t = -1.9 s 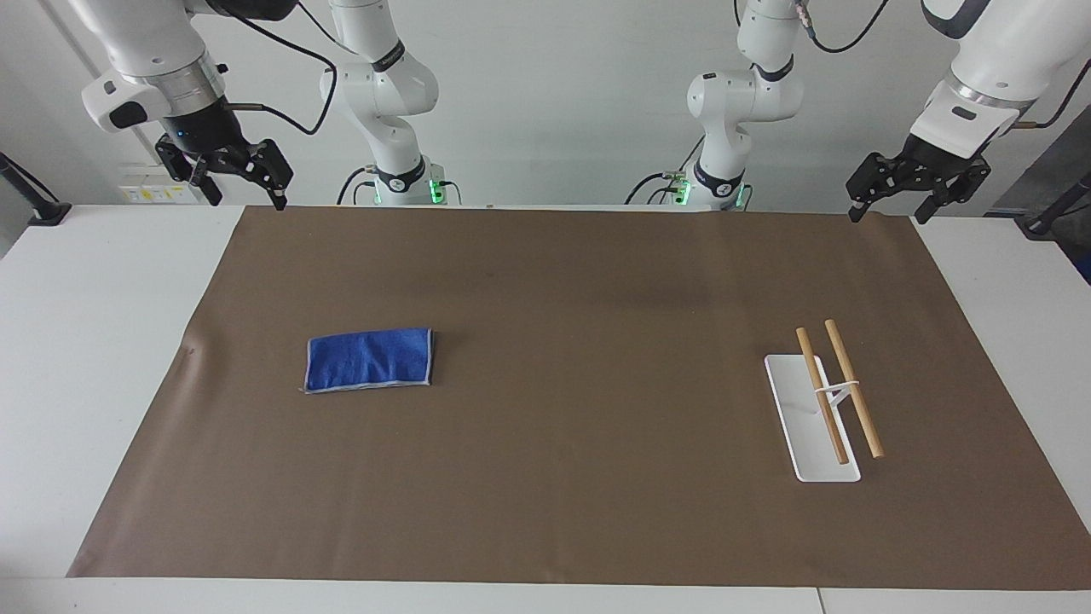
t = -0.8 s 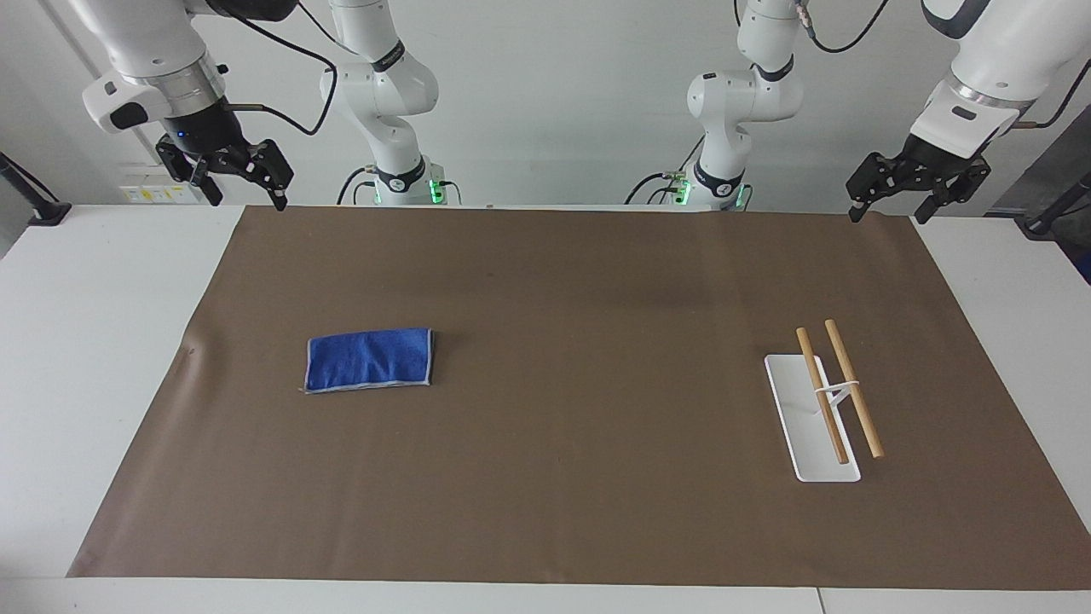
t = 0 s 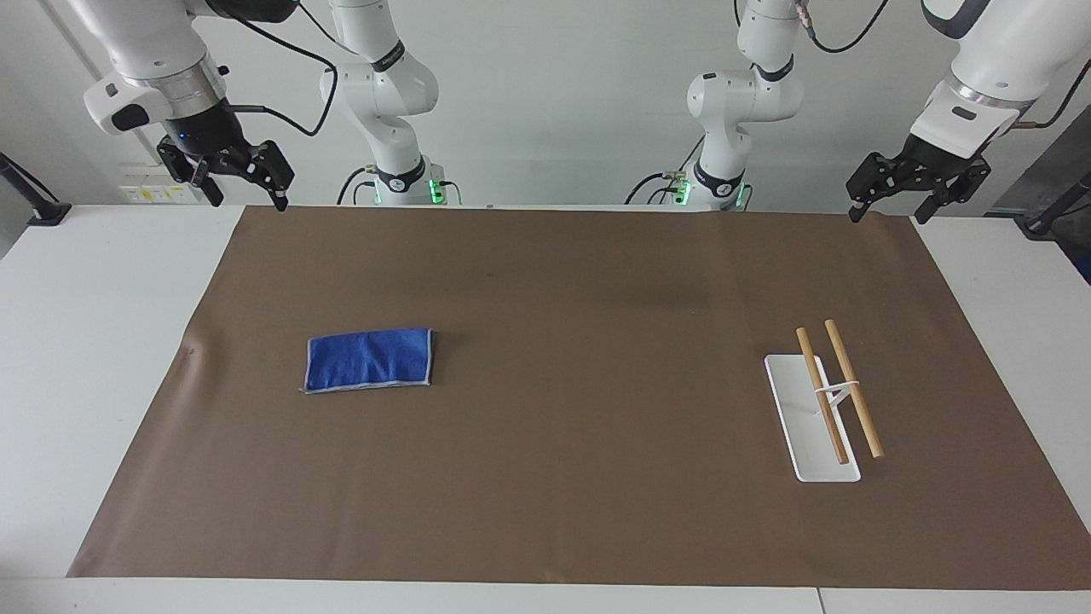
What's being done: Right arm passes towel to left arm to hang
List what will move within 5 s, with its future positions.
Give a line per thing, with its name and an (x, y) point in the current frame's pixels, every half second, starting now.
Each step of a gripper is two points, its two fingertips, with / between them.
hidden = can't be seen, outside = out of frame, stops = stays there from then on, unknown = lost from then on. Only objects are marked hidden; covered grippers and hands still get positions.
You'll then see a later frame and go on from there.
blue towel: (368, 360) (368, 360) (368, 360) (368, 360) (368, 360) (368, 360) (368, 360) (369, 362) (382, 368) (396, 364) (467, 335)
robot's left gripper: (858, 218)/(919, 219) (858, 218)/(919, 219) (858, 218)/(919, 219) (858, 218)/(919, 219) (858, 218)/(919, 219) (858, 218)/(919, 219) (858, 218)/(919, 219) (858, 218)/(919, 219) (858, 218)/(919, 219) (858, 218)/(919, 219) (835, 225)/(893, 227)
robot's right gripper: (221, 202)/(281, 207) (221, 203)/(281, 207) (249, 255)/(307, 257) (299, 322)/(351, 322) (338, 366)/(385, 362) (339, 369)/(385, 364) (337, 366)/(383, 362) (352, 369)/(368, 367) (363, 368)/(365, 368) (389, 356)/(391, 355) (457, 326)/(459, 326)

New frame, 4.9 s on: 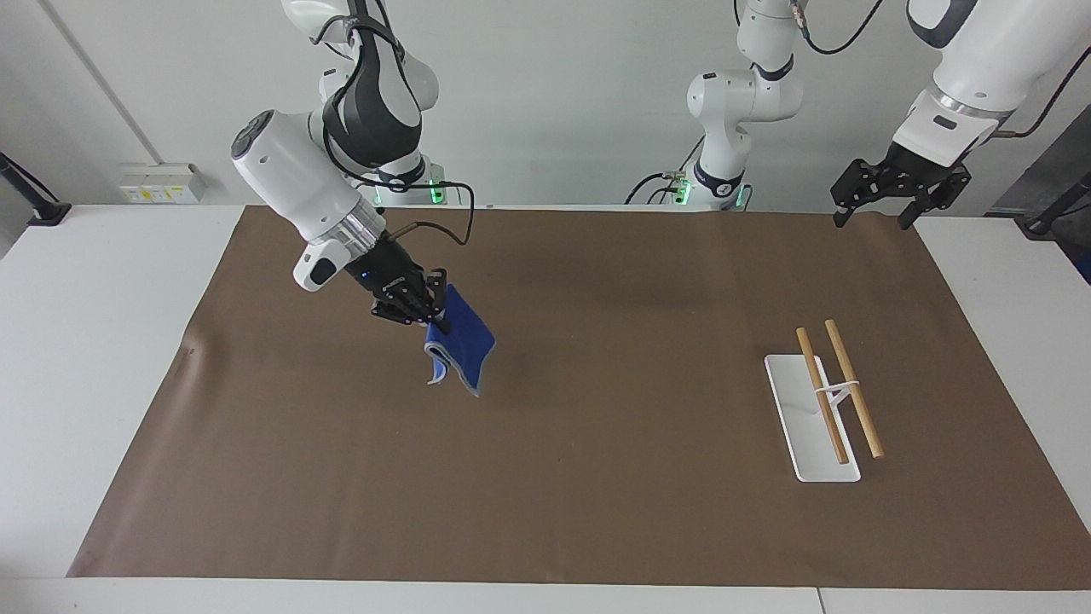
blue towel: (459, 339) (535, 299) (577, 273) (607, 253) (612, 249) (612, 249) (614, 250) (616, 253) (622, 258) (624, 269) (642, 292)
robot's left gripper: (841, 223)/(900, 225) (786, 242)/(824, 238) (731, 245)/(749, 235) (680, 249)/(682, 231) (666, 255)/(649, 234) (652, 276)/(631, 254) (651, 285)/(637, 271) (652, 286)/(651, 286) (663, 290)/(663, 290) stops
robot's right gripper: (447, 331)/(449, 330) (525, 293)/(527, 292) (582, 261)/(584, 260) (597, 250)/(598, 248) (603, 246)/(604, 245) (603, 246)/(604, 245) (603, 246)/(604, 245) (603, 247)/(604, 245) (602, 248)/(603, 247) (592, 263)/(597, 256) (540, 303)/(573, 278)

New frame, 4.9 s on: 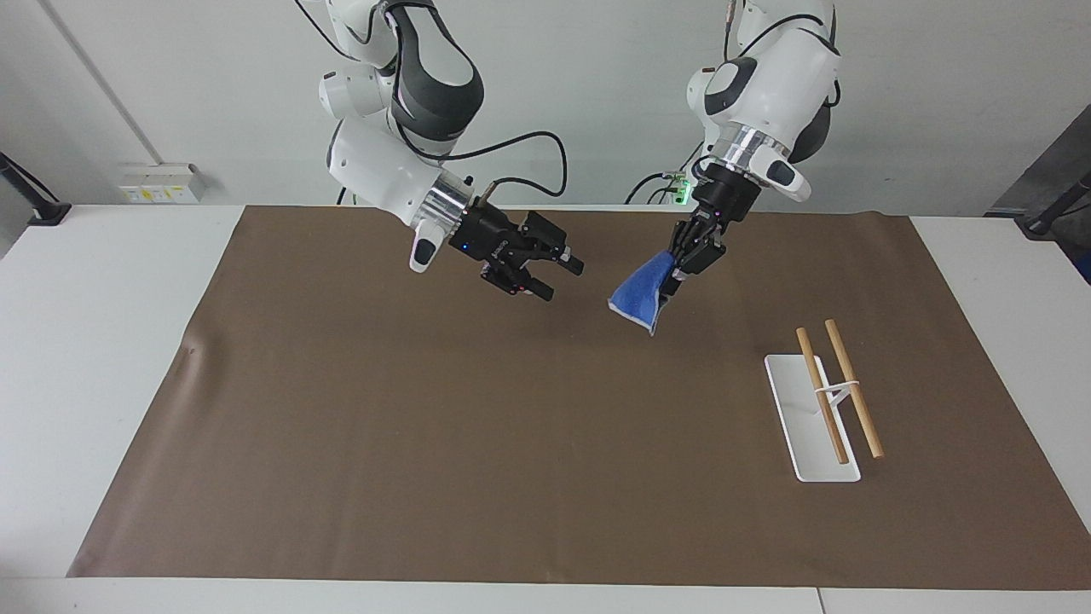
blue towel: (643, 292) (636, 292) (709, 316) (772, 346) (830, 372) (858, 377) (869, 379) (849, 381) (840, 384) (830, 385) (823, 385)
robot's left gripper: (667, 292)/(667, 292) (668, 292)/(667, 292) (726, 314)/(725, 314) (837, 341)/(836, 341) (888, 377)/(887, 377) (950, 380)/(948, 380) (957, 377)/(955, 377) (923, 377)/(921, 376) (905, 375)/(904, 374) (932, 373)/(890, 361) (983, 361)/(919, 349)
robot's right gripper: (549, 298)/(578, 274) (442, 338)/(494, 324) (327, 313)/(384, 311) (278, 258)/(339, 258) (241, 239)/(300, 243) (244, 220)/(302, 223) (235, 210)/(292, 215) (231, 198)/(291, 202) (235, 201)/(295, 204) stops

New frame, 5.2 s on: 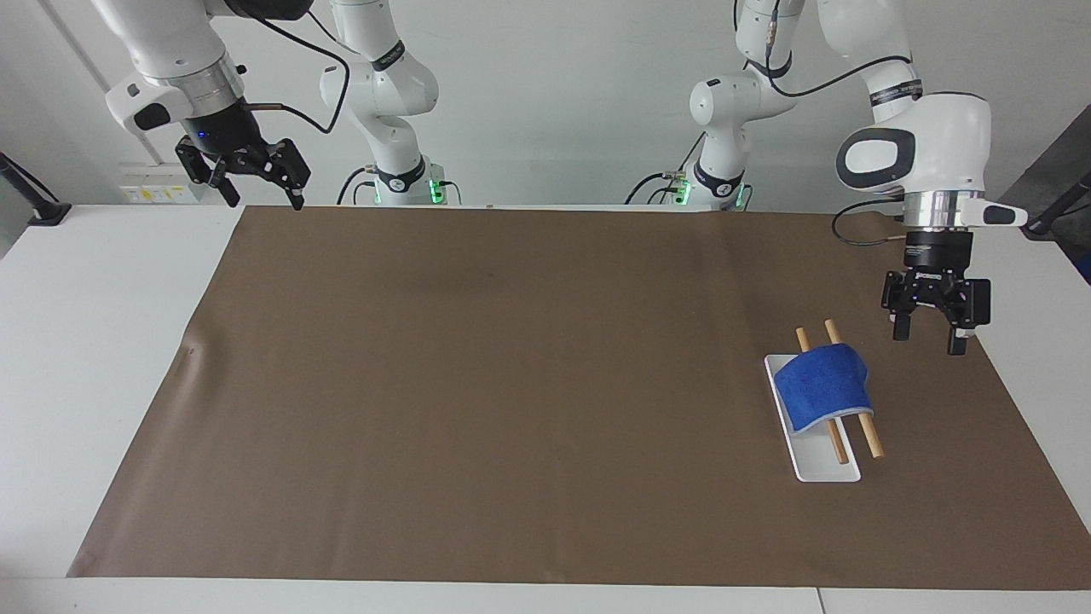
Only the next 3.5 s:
robot's left gripper: (961, 353)/(908, 341) (833, 334)/(820, 329) (737, 313)/(768, 309) (766, 293)/(822, 293) (792, 264)/(853, 265) (817, 240)/(880, 244) (840, 218)/(903, 224) (840, 212)/(903, 218)

